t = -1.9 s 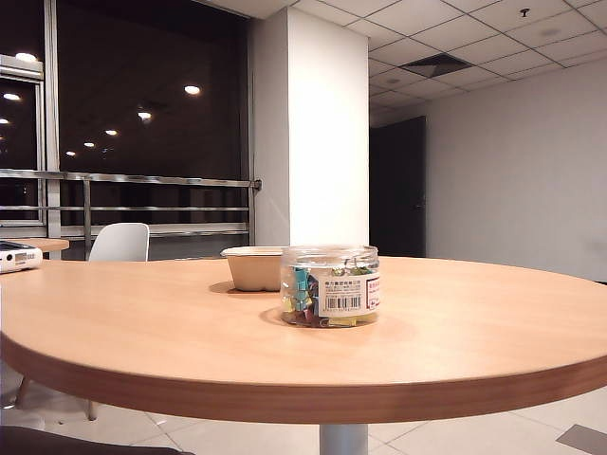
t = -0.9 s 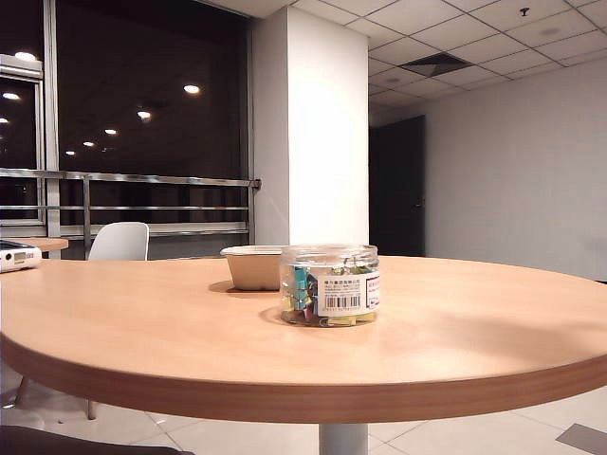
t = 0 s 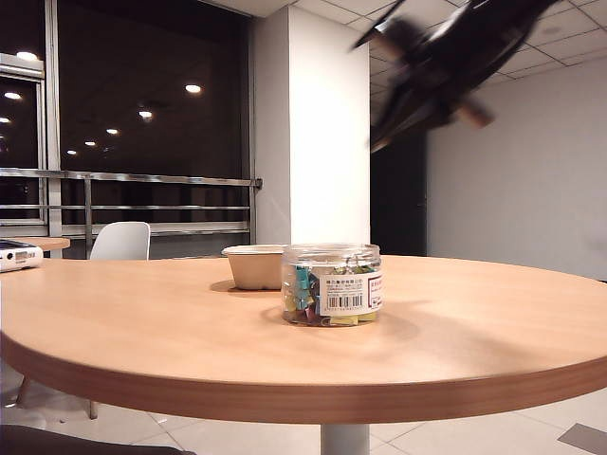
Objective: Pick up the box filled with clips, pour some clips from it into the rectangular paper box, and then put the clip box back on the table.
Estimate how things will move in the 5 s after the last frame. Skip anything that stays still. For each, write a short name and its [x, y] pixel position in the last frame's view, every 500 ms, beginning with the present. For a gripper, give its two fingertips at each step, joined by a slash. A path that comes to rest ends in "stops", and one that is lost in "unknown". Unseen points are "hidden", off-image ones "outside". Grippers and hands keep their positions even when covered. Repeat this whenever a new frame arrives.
clear plastic jar of binder clips: [330, 286] [330, 286] [331, 286] [335, 285] [347, 267] [367, 218] [389, 190] [400, 174] [399, 171] [400, 169] [405, 159]
robot's left gripper: outside outside outside outside outside [80, 17]/[85, 14] [126, 67]/[130, 64] [150, 137]/[154, 134] [204, 198]/[244, 171] [218, 247]/[259, 233] [211, 262]/[252, 250]
robot's right gripper: [362, 149]/[363, 150] [322, 188]/[354, 201] [333, 262]/[358, 267] [336, 283]/[350, 285] [364, 281]/[365, 281] [381, 221]/[383, 221] [406, 190]/[407, 190] [417, 177]/[418, 176] [414, 173]/[415, 172] [414, 173]/[416, 172] [422, 162]/[424, 161]

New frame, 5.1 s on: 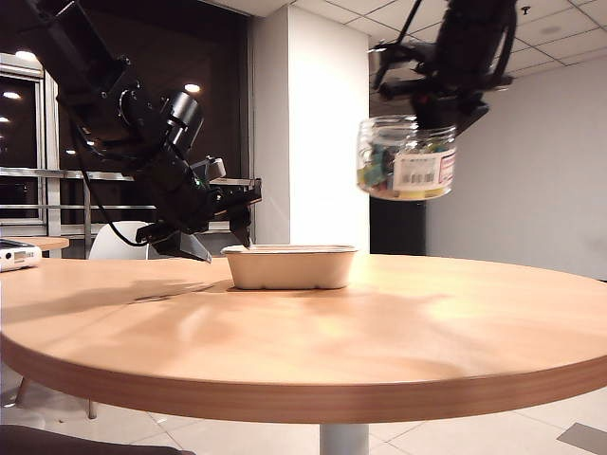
clear plastic jar of binder clips: [406, 158] [421, 154] [431, 148] [432, 142] [431, 129] [431, 109] [432, 88] [433, 69] [431, 69] [427, 67] [417, 68]
brown rectangular paper box: [289, 267] [289, 267] [292, 266] [294, 266] [300, 239] [316, 249] [334, 272] [352, 293] stops
robot's left gripper: [212, 263]/[253, 250] [225, 265]/[244, 259] [234, 263]/[240, 262] [236, 264]/[241, 262] [241, 231]/[246, 229] [250, 217]/[255, 214] [265, 246]/[270, 243] [289, 274]/[294, 271] [291, 270]/[296, 267] [277, 276]/[303, 263] [235, 230]/[281, 210]
robot's right gripper: [422, 161]/[424, 161] [439, 155]/[440, 154] [449, 150]/[450, 150] [447, 145]/[449, 144] [446, 133]/[448, 133] [447, 100]/[449, 99] [449, 75]/[451, 75] [448, 72]/[449, 72] [446, 72]/[447, 72] [441, 72]/[443, 72] [428, 75]/[429, 75]

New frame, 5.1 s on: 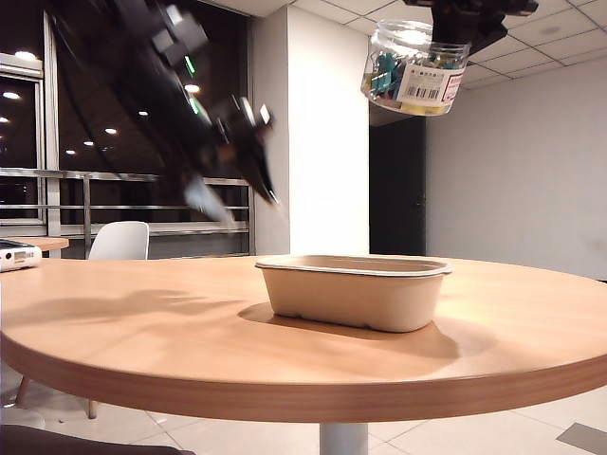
clear plastic jar of binder clips: [415, 68] [413, 87] [389, 133] [360, 178] [364, 180] [350, 181] [351, 152] [354, 165] [350, 172] [347, 178] [350, 190]
robot's left gripper: [235, 224]/[278, 206] [245, 149]/[249, 147] [236, 95]/[240, 92] [227, 78]/[231, 76] stops
robot's right gripper: [427, 75]/[429, 75] [422, 93]/[423, 93] [395, 120]/[397, 119] [363, 159]/[365, 158] [359, 152]/[360, 151] [337, 148]/[338, 146] [332, 121]/[333, 119] [334, 129]/[334, 127] [325, 139]/[324, 137] [322, 141]/[322, 138] [330, 152]/[330, 150]

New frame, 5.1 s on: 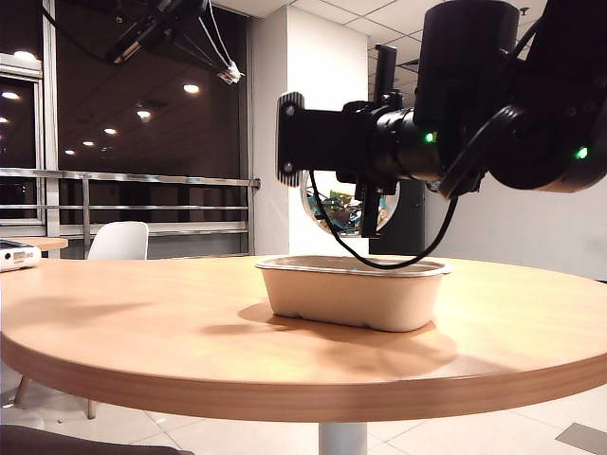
clear plastic jar of binder clips: [350, 191] [351, 185] [358, 178] [378, 169] [435, 186] [433, 235] [427, 266] stops
robot's left gripper: [231, 77]/[235, 75] [232, 76]/[236, 73] [234, 71]/[238, 67] [234, 70]/[238, 67] [234, 70]/[238, 67] [234, 70]/[238, 67] [234, 70]/[238, 67] [232, 64]/[236, 60] outside outside outside/[2, 126]
robot's right gripper: [331, 152]/[331, 150] [340, 145]/[341, 143] [350, 139]/[351, 137] [379, 142]/[380, 142] [450, 190]/[451, 189] [449, 237]/[450, 237] [435, 267]/[460, 259] [432, 204]/[448, 200] [464, 51]/[465, 51] outside outside

